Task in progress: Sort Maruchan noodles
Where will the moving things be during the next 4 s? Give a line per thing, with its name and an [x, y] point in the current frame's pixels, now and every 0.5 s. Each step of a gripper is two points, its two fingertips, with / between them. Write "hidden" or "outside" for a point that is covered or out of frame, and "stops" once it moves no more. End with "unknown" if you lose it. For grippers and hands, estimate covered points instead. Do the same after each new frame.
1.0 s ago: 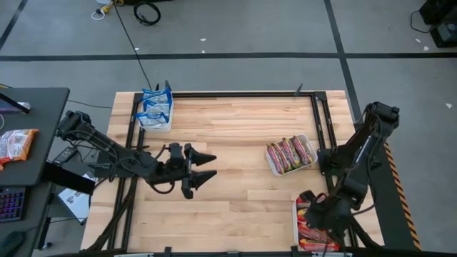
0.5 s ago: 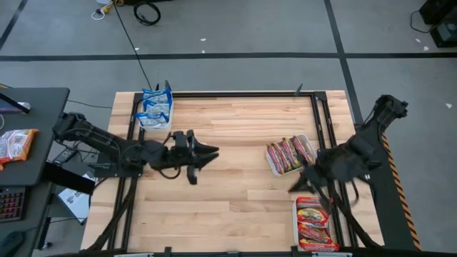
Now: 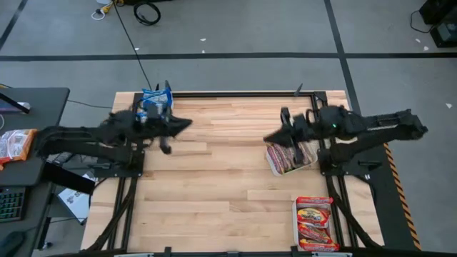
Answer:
robot's left gripper: [194, 122]/[194, 123] [168, 128]/[168, 128] [166, 130]/[166, 131] [161, 134]/[161, 136] [169, 149]/[169, 150] [178, 143]/[178, 144] stops
robot's right gripper: [264, 141]/[264, 141] [281, 119]/[281, 119] [296, 135]/[295, 133] [316, 137]/[315, 135] [295, 146]/[295, 144] [283, 151]/[283, 150] stops

